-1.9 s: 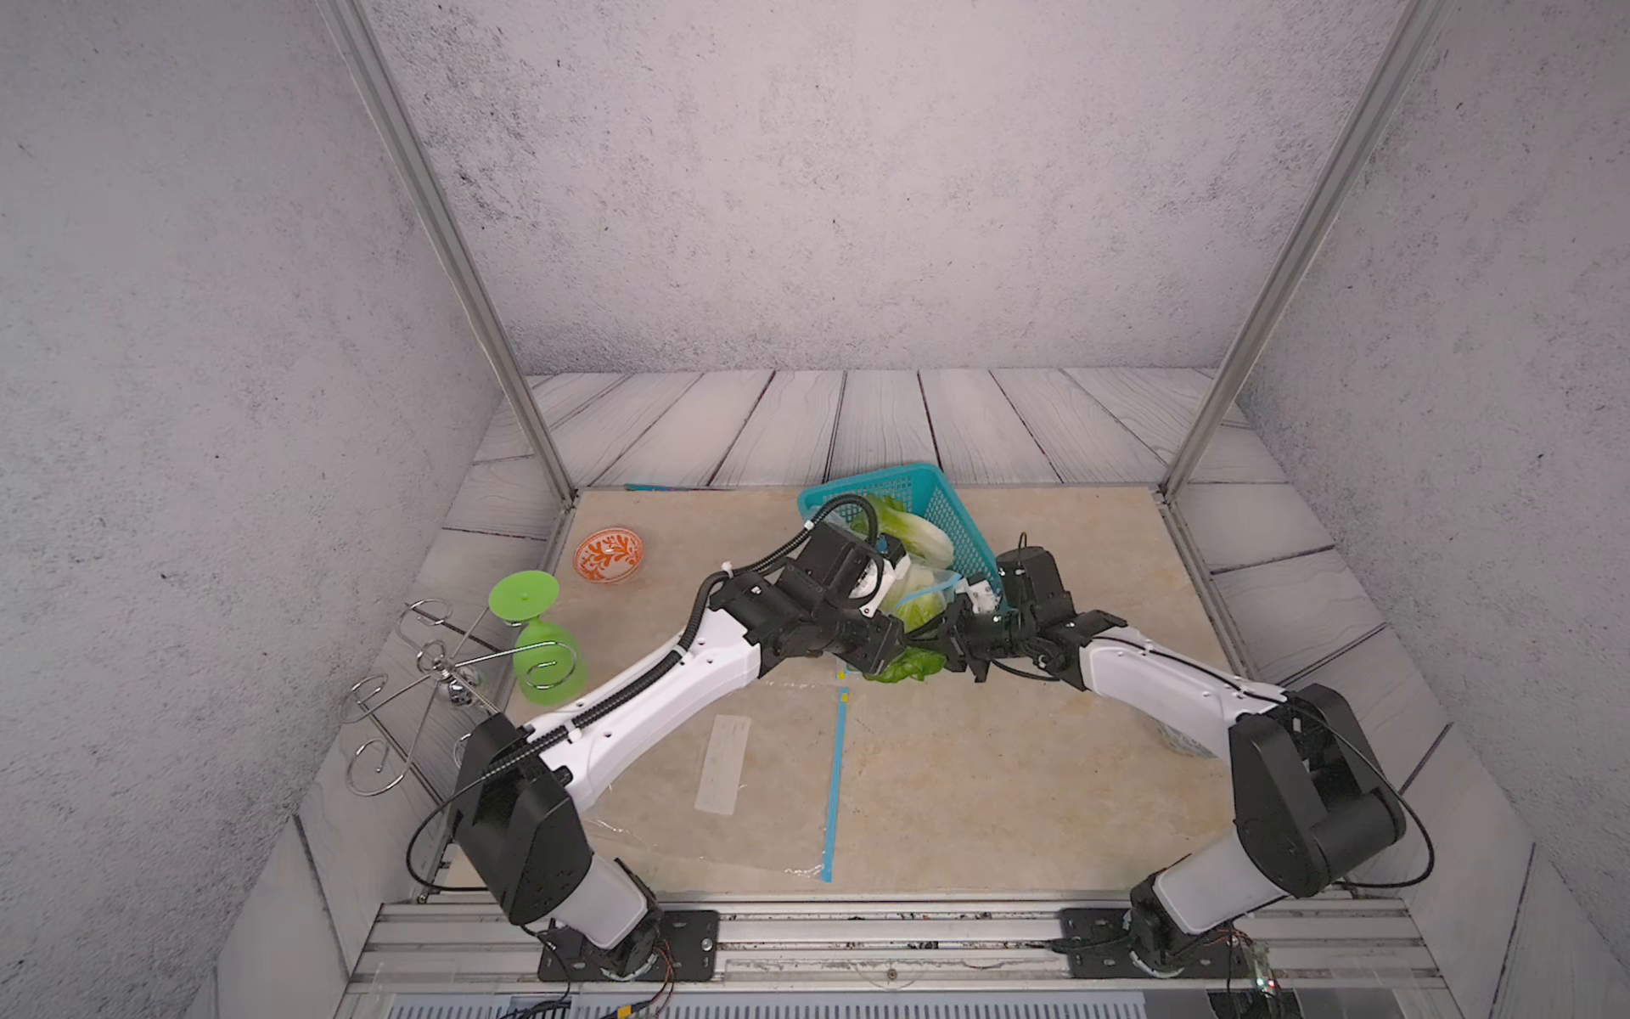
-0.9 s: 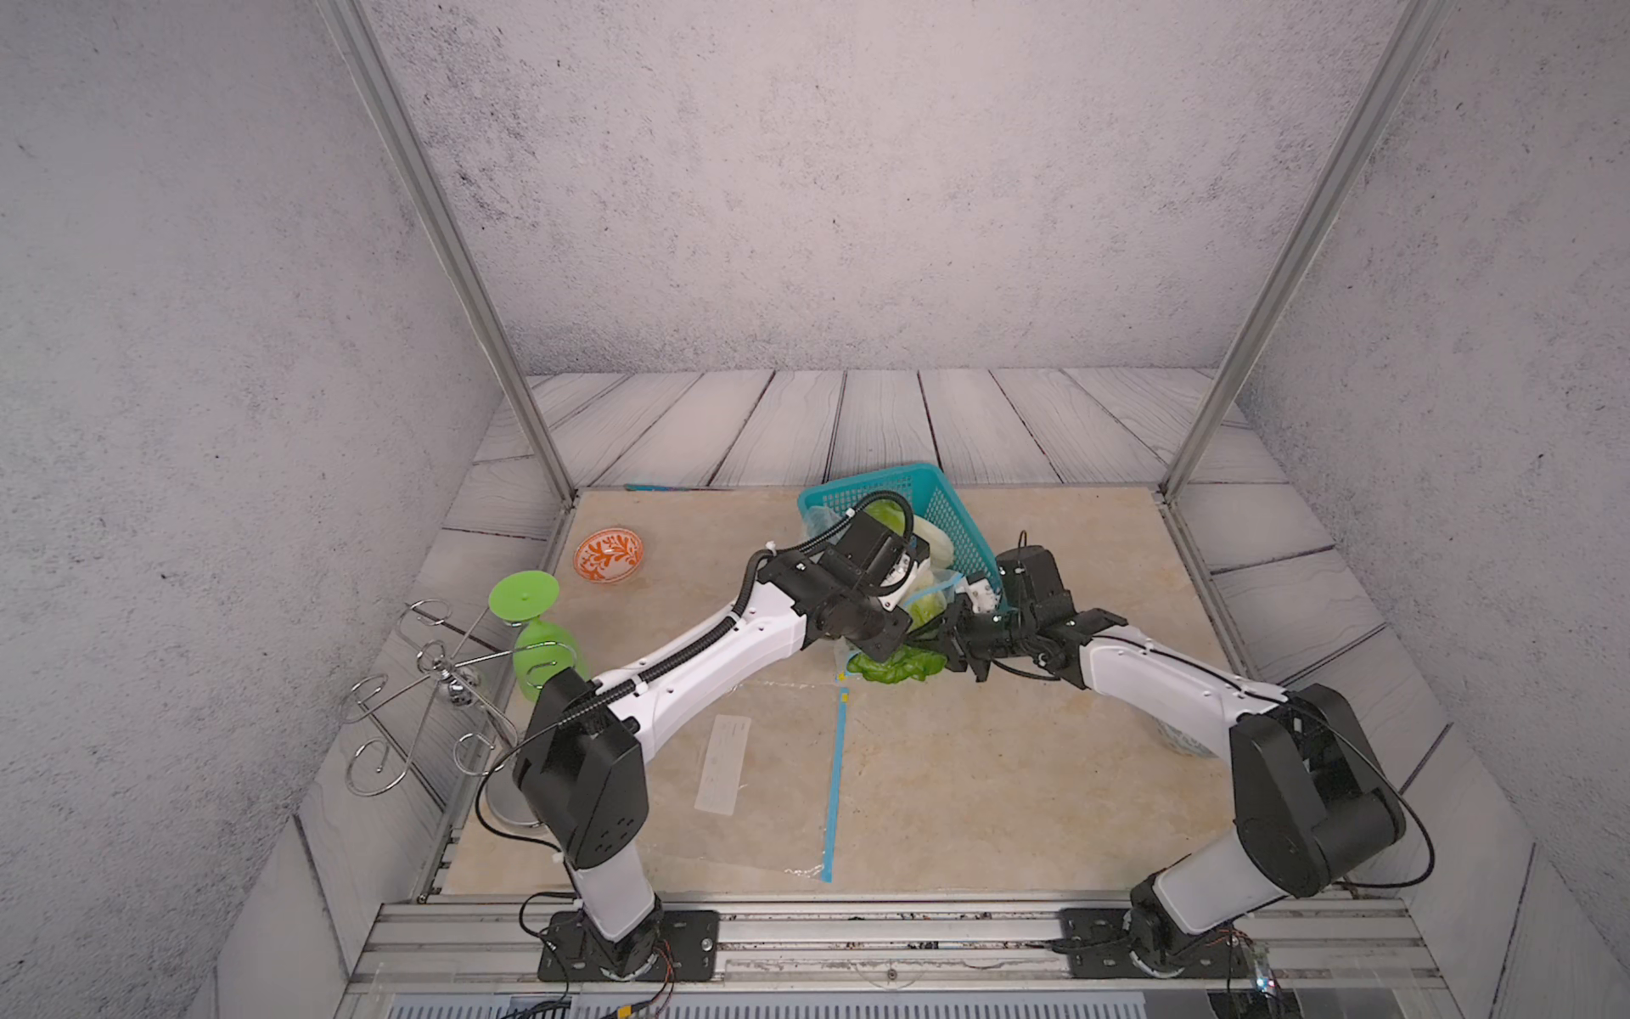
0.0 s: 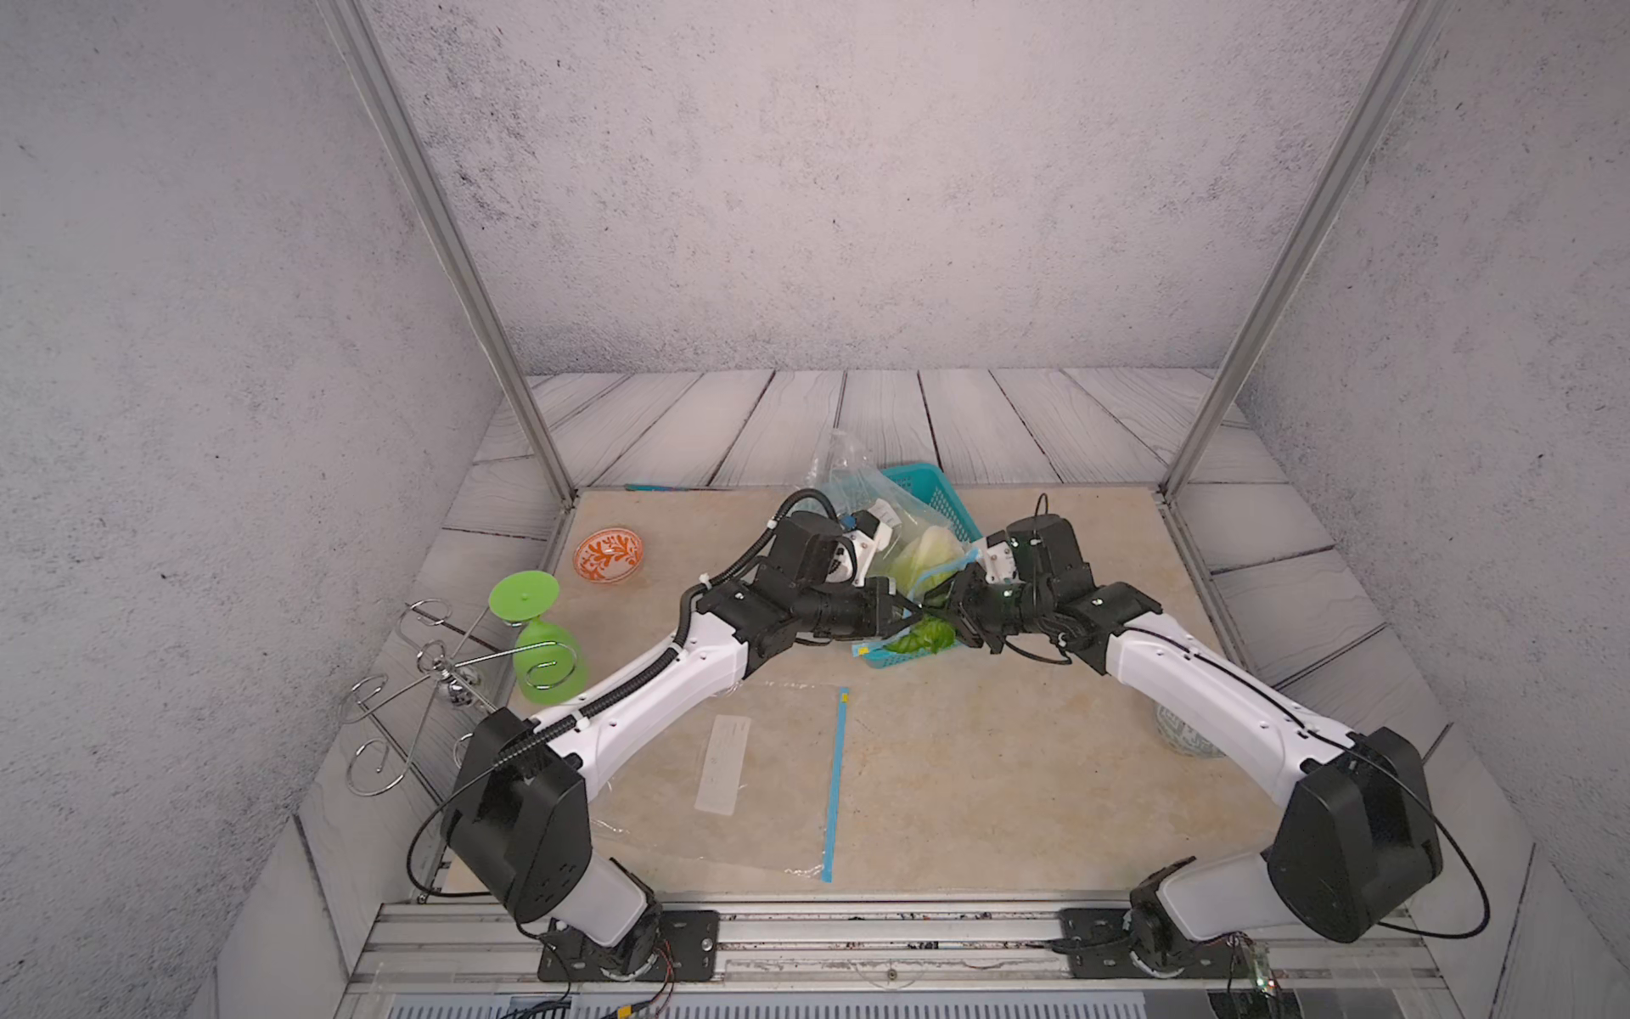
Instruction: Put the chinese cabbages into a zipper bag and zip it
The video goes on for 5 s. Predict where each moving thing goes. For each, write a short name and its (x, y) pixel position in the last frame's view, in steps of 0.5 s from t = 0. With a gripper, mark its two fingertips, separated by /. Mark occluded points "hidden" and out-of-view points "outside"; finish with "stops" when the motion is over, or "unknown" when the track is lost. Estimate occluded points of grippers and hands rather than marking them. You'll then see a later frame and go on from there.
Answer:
clear zipper bag with blue strip: (884, 543) (881, 558) (873, 559) (860, 579) (852, 590) (851, 591) (849, 590) (849, 591) (851, 594) (840, 578) (817, 552)
chinese cabbage: (919, 594) (896, 596) (892, 597) (885, 600) (880, 601) (879, 603) (875, 601) (873, 602) (876, 606) (874, 599) (861, 585)
robot's left gripper: (919, 613)/(919, 613) (878, 561)/(878, 561) (871, 554)/(871, 554) (871, 556)/(871, 556) (870, 562)/(870, 561) (870, 564)/(870, 563) stops
robot's right gripper: (915, 603)/(926, 617) (900, 589)/(923, 612) (919, 583)/(939, 608) (952, 625)/(966, 641) (912, 616)/(925, 630) (904, 614)/(919, 629) (895, 612)/(910, 626) (904, 621)/(920, 634) (908, 622)/(924, 634) (905, 628)/(921, 638) (874, 605)/(886, 611)

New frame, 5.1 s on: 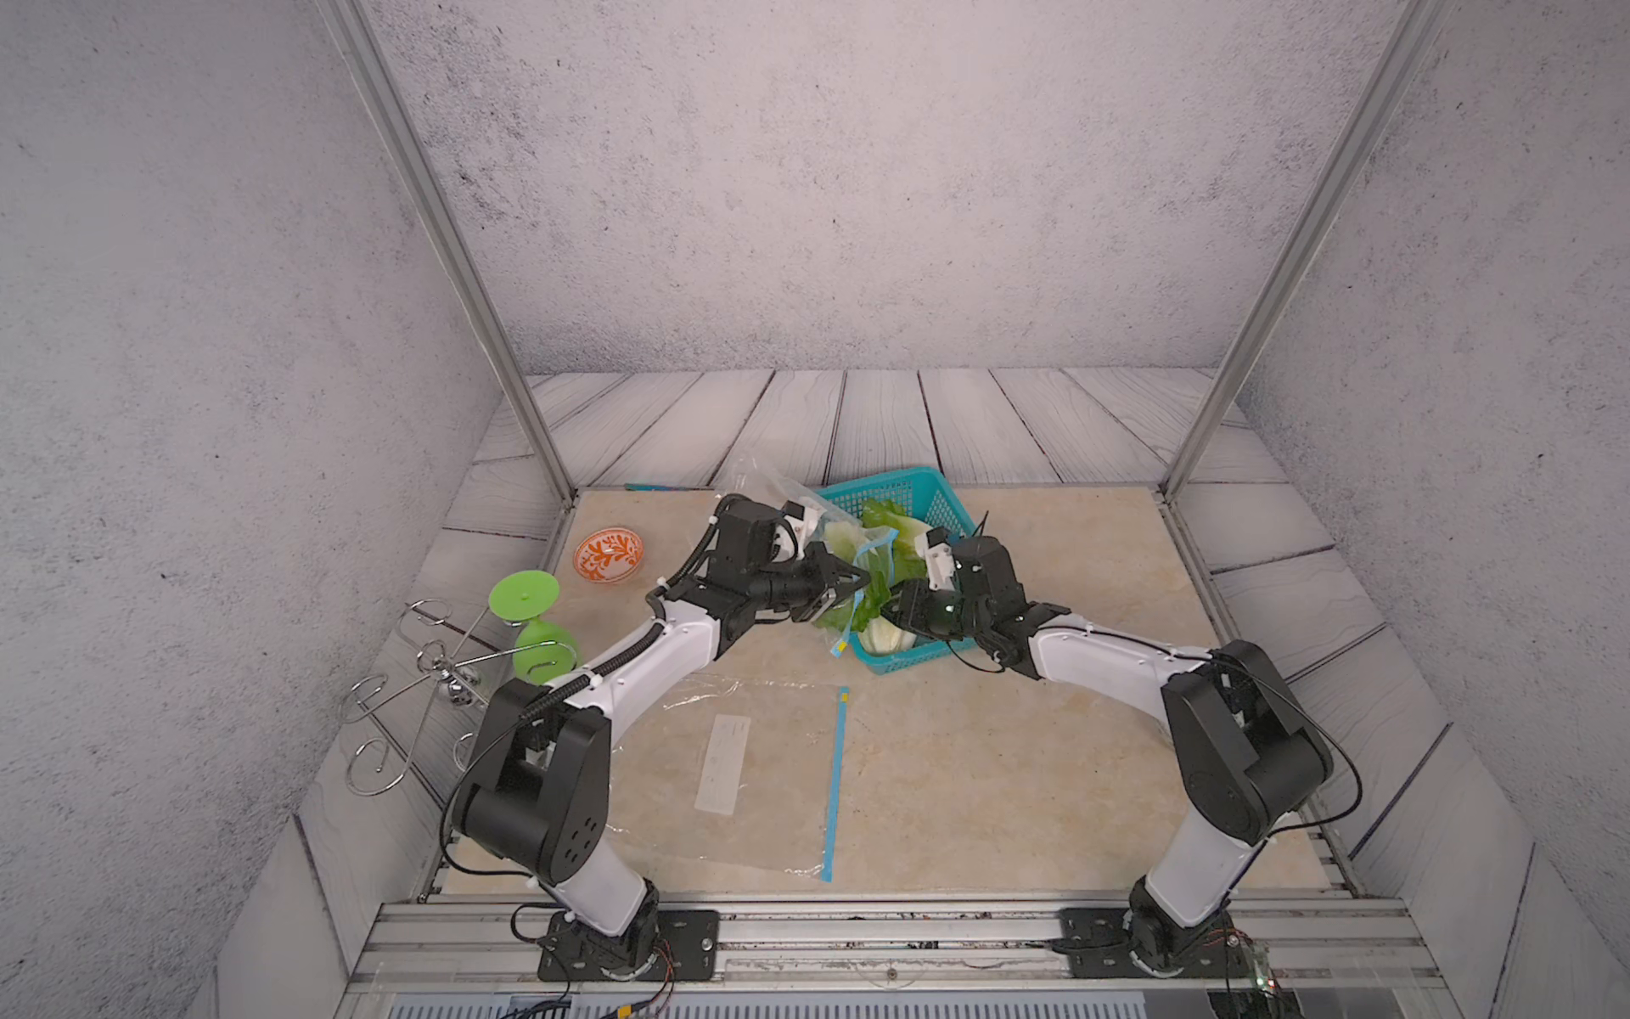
clear zipper bag with blue strip: (812, 550) (792, 545) (797, 606) (795, 610) (800, 604) (806, 609) (802, 642) (799, 675) (797, 688) stops
chinese cabbage: (856, 583) (815, 581) (812, 624) (809, 630) (809, 621) (811, 634) (809, 679) (806, 723) (805, 741) stops
chinese cabbage: (881, 601) (881, 601) (881, 601) (881, 601) (884, 601) (888, 601) (885, 601) (882, 601) (876, 599) (881, 584) (904, 541)
robot's left gripper: (870, 578)/(870, 577) (854, 548)/(855, 547) (818, 556)/(819, 555) (815, 554)/(816, 554) (815, 559)/(816, 559) (791, 553)/(792, 553) (794, 591)/(794, 591) (797, 598)/(797, 597) (802, 600)/(803, 599) (805, 601)/(805, 601) (819, 608)/(819, 608)
robot's right gripper: (869, 602)/(881, 607) (839, 576)/(860, 582) (877, 607)/(903, 615) (872, 606)/(898, 618) (863, 606)/(872, 611) (830, 592)/(831, 592) (840, 585)/(864, 589) (906, 555)/(957, 565) (870, 599)/(916, 608) (884, 597)/(894, 600) (923, 534)/(930, 538)

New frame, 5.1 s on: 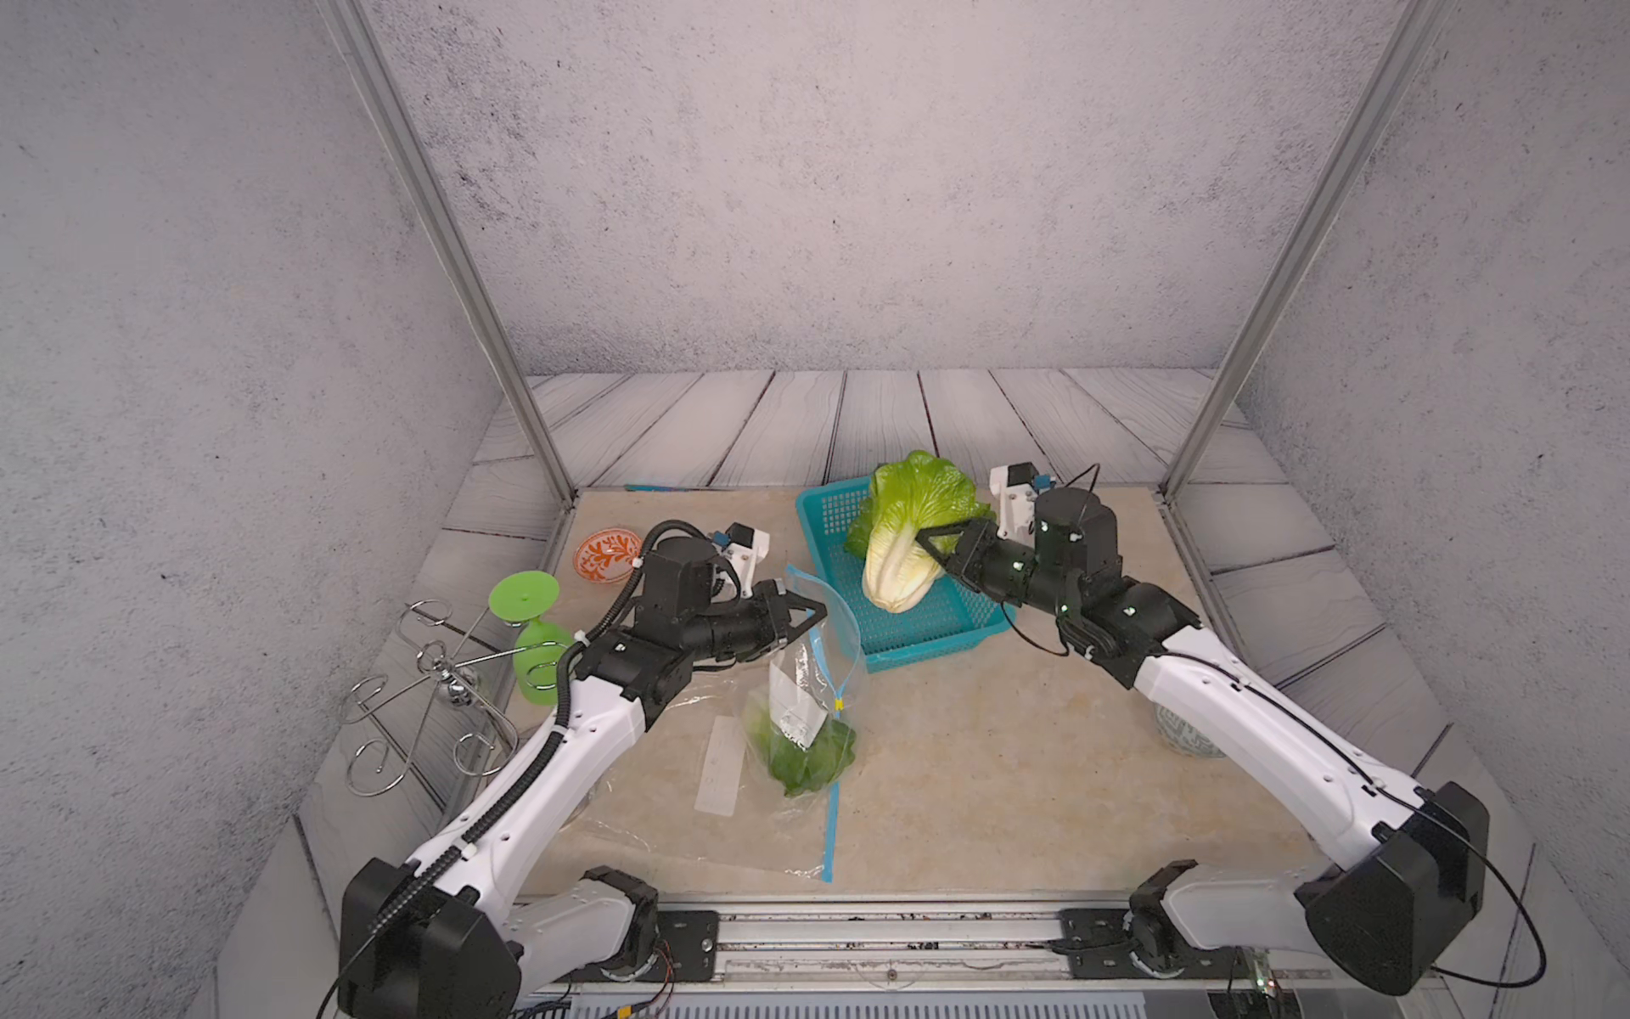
chinese cabbage: (912, 527) (881, 571) (865, 566) (862, 568) (868, 575) (868, 578) (870, 581) (877, 581) (862, 574) (839, 611) (826, 631)
robot's left gripper: (823, 609)/(823, 608) (816, 607)/(817, 606) (813, 602)/(813, 601) (799, 611)/(799, 610) (809, 582)/(810, 582) (847, 599)/(848, 599) (857, 604)/(858, 604) (862, 619)/(863, 619) (865, 635)/(867, 636) (846, 615)/(848, 615) (845, 606)/(847, 607)
robot's right gripper: (919, 534)/(926, 539) (888, 577)/(895, 585) (891, 538)/(894, 544) (859, 599)/(862, 605) (873, 611)/(876, 616) (897, 596)/(902, 600) (868, 607)/(873, 611) (880, 595)/(885, 600) (856, 591)/(860, 596) (843, 615)/(856, 625) (832, 643)/(842, 643)

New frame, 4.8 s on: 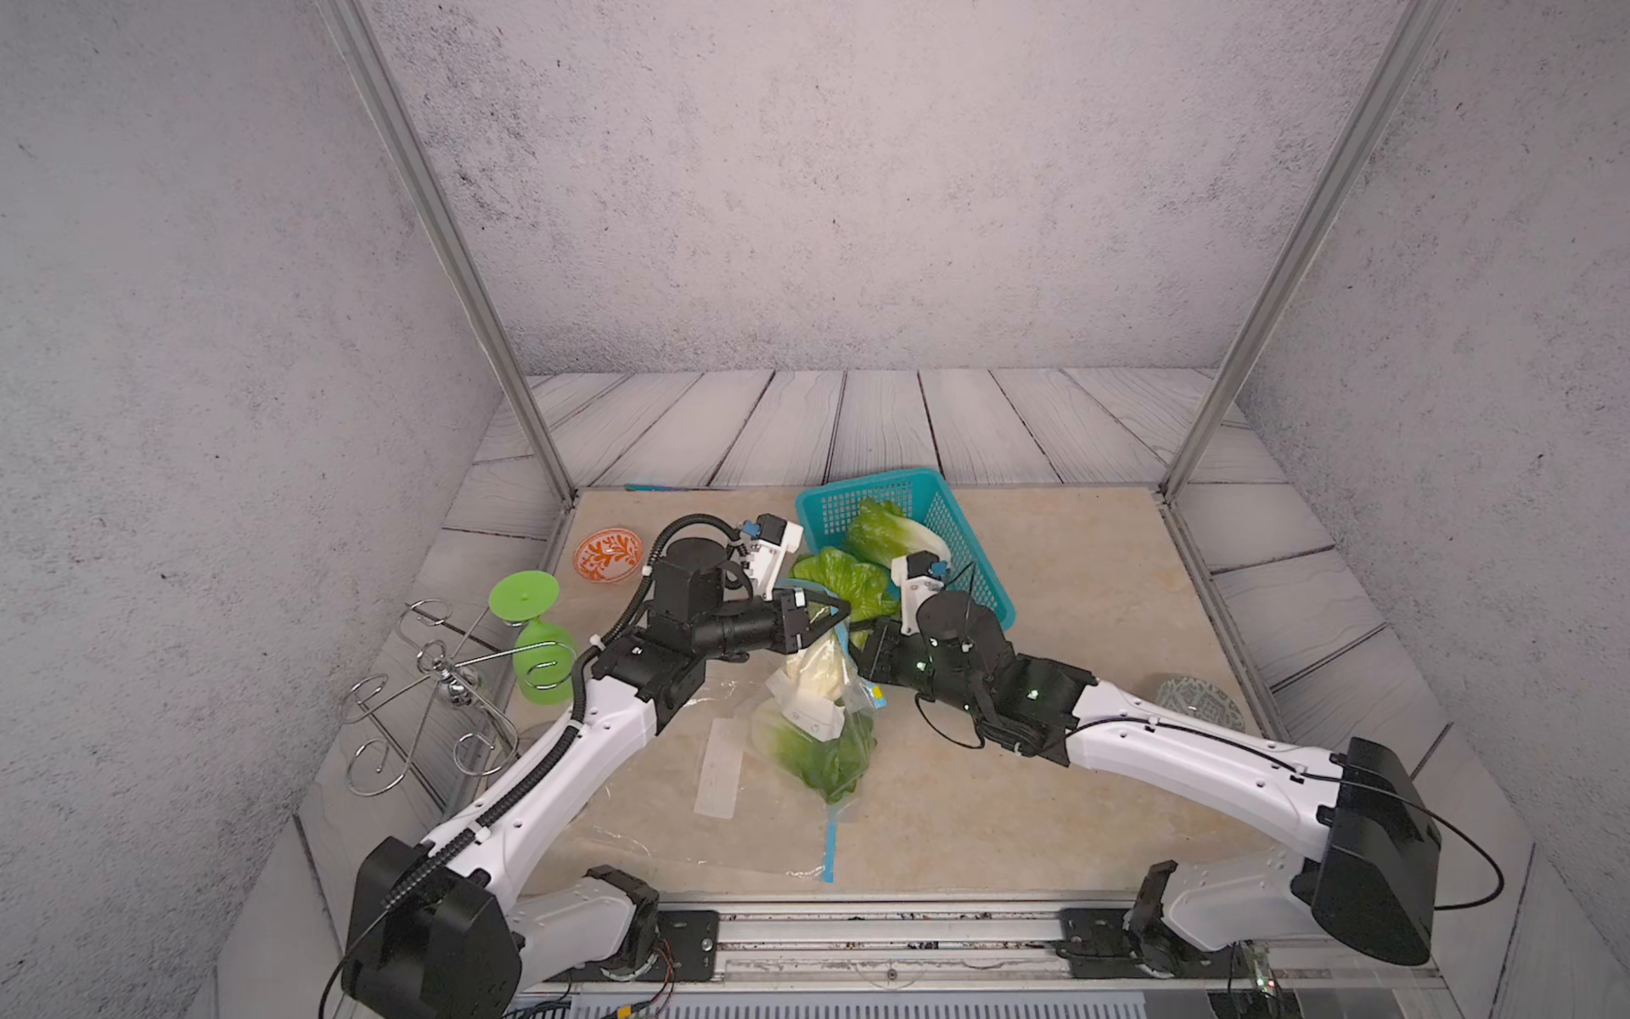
clear zipper bag with blue strip: (820, 703) (812, 706) (833, 688) (845, 675) (848, 673) (854, 664) (863, 653) (901, 678) (899, 671) (899, 670) (873, 662)
chinese cabbage: (823, 752) (812, 759) (828, 739) (844, 732) (848, 731) (852, 731) (858, 731) (906, 741) (907, 732) (904, 729) (871, 720)
chinese cabbage: (830, 627) (818, 639) (860, 605) (864, 615) (861, 622) (863, 616) (866, 609) (892, 649) (884, 650) (881, 650) (861, 646)
robot's left gripper: (846, 605)/(848, 605) (838, 602)/(840, 602) (834, 590)/(835, 591) (838, 589)/(838, 589) (838, 589)/(839, 590) (839, 589)/(839, 590) (830, 562)/(831, 562) (884, 610)/(902, 611) (780, 554)/(809, 560) (817, 553)/(836, 561) (834, 563)/(834, 563)
robot's right gripper: (838, 632)/(845, 634) (821, 658)/(848, 646) (833, 668)/(864, 648) (941, 618)/(961, 622) (913, 626)/(934, 637) (896, 629)/(907, 635) (906, 581)/(907, 581) (920, 610)/(921, 609) (917, 606)/(917, 606) stops

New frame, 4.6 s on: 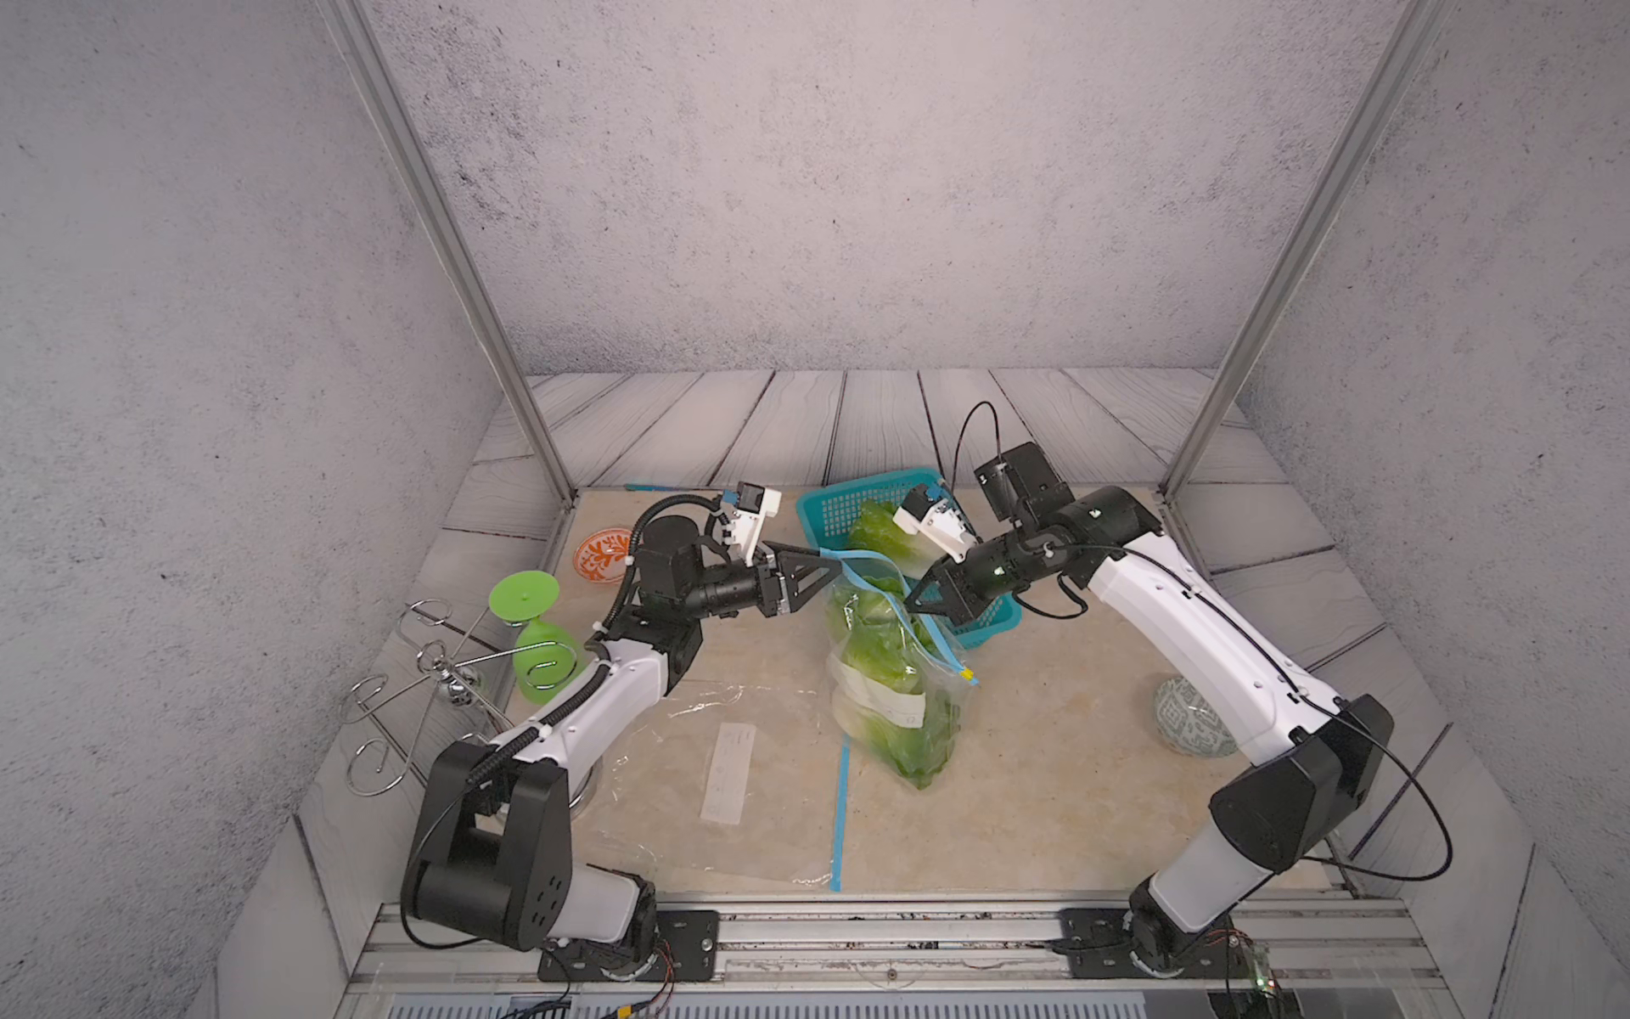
clear zipper bag with blue strip: (899, 670) (864, 659) (830, 649) (830, 647) (830, 647) (834, 645) (844, 644) (853, 642) (848, 647) stops
chinese cabbage: (904, 729) (859, 717) (818, 705) (818, 703) (818, 703) (820, 703) (830, 706) (846, 708) stops
chinese cabbage: (881, 650) (854, 644) (828, 639) (828, 639) (828, 639) (828, 642) (832, 651) stops
robot's left gripper: (824, 555)/(839, 564) (816, 552)/(816, 552) (793, 554)/(794, 555) (783, 552)/(784, 552) (783, 552)/(784, 552) (782, 552)/(782, 552) (764, 549)/(765, 549) (744, 492)/(772, 501) (902, 535)/(922, 573) (924, 586)/(930, 614) (919, 598)/(920, 600)
robot's right gripper: (907, 606)/(907, 606) (913, 593)/(927, 583) (983, 615)/(1011, 599) (935, 697)/(957, 669) (911, 672)/(923, 656) (913, 660)/(915, 657) (957, 622)/(959, 619) (947, 604)/(948, 600) (938, 602)/(939, 598) stops

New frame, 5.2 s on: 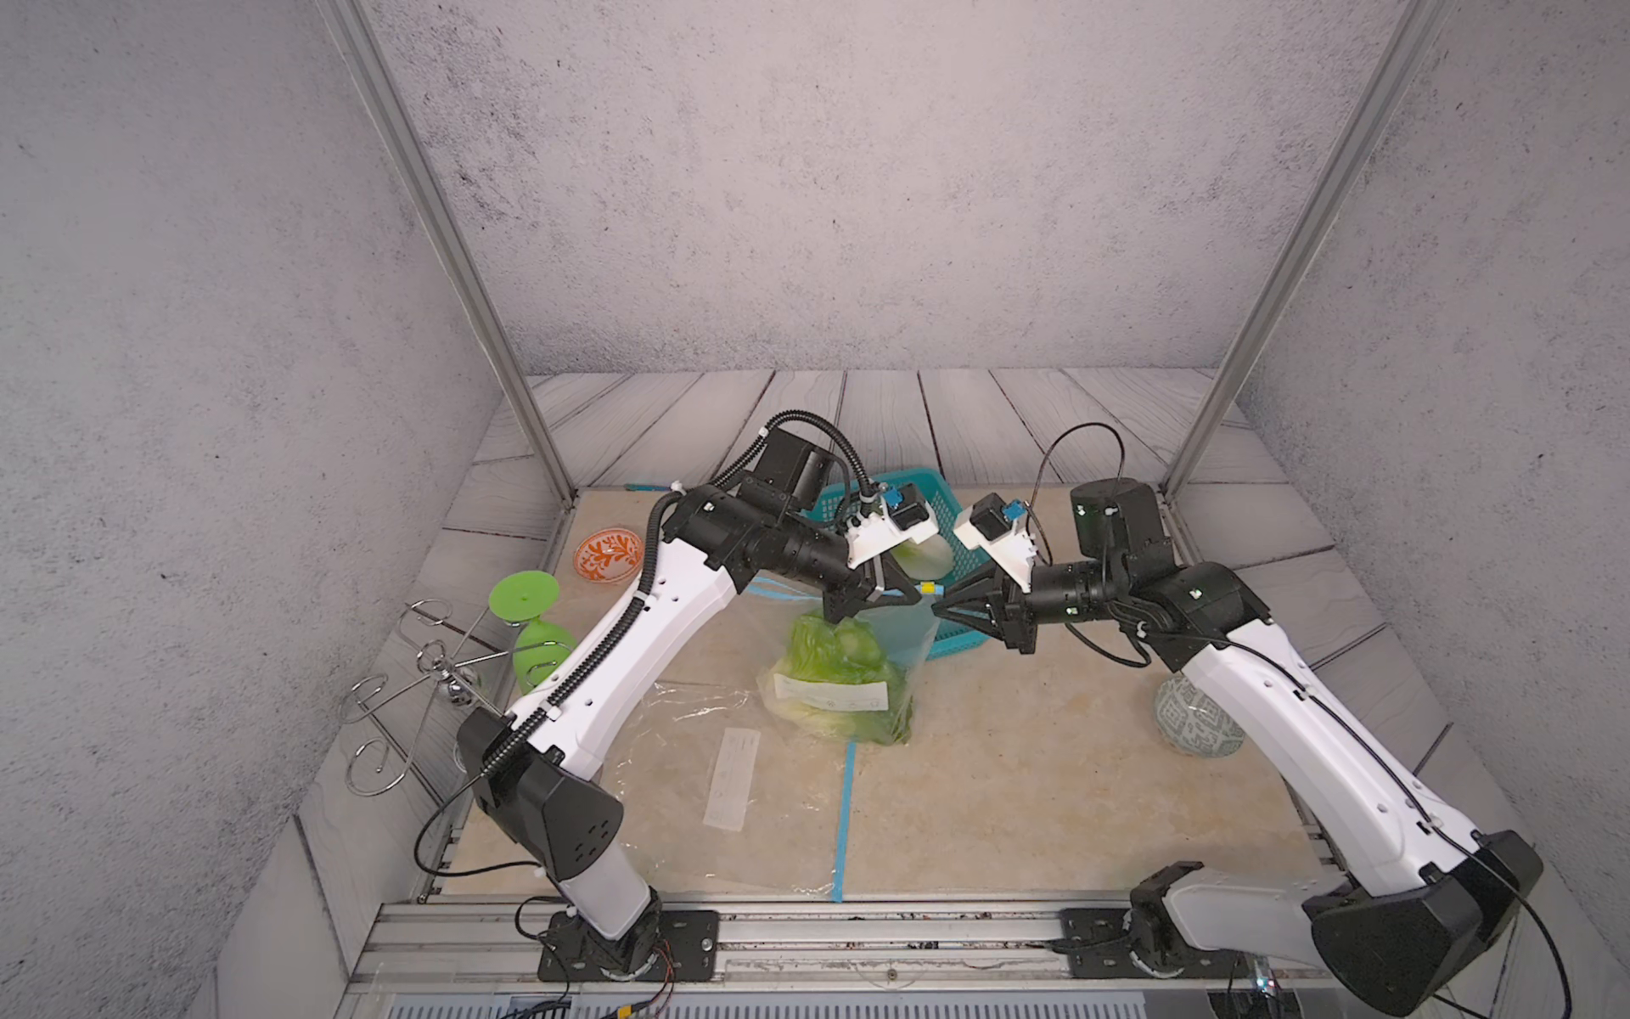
clear zipper bag with blue strip: (843, 657) (843, 657) (843, 657) (843, 657) (843, 659) (847, 652) (874, 650) (931, 634) (955, 626) (998, 616) (1041, 605)
clear zipper bag with blue strip: (728, 787) (728, 787) (728, 787) (728, 787) (728, 787) (728, 787) (747, 774) (808, 754) (824, 752) (840, 756) (856, 761)
chinese cabbage: (840, 706) (840, 706) (840, 706) (840, 706) (842, 706) (845, 704) (881, 707) (949, 700) (971, 692) (1015, 683) (1059, 674)
chinese cabbage: (833, 662) (833, 662) (833, 662) (833, 662) (833, 662) (837, 659) (870, 661) (931, 652) (955, 644) (999, 632) (1043, 621)
robot's left gripper: (918, 597)/(918, 598) (919, 598)/(919, 599) (920, 587)/(922, 603) (924, 589)/(925, 602) (924, 592)/(925, 597) (914, 587)/(915, 593) (878, 581)/(879, 587) (837, 595)/(839, 600) (830, 584)/(841, 603) (799, 562)/(822, 579) (854, 589)/(876, 604)
robot's right gripper: (934, 608)/(937, 599) (933, 598)/(933, 597) (932, 599)/(932, 599) (930, 598)/(930, 597) (929, 595)/(929, 594) (935, 586)/(935, 586) (962, 561)/(962, 561) (1023, 524)/(1024, 524) (1039, 517)/(1040, 517) (1059, 501)/(1060, 501) (1134, 492)/(1135, 492)

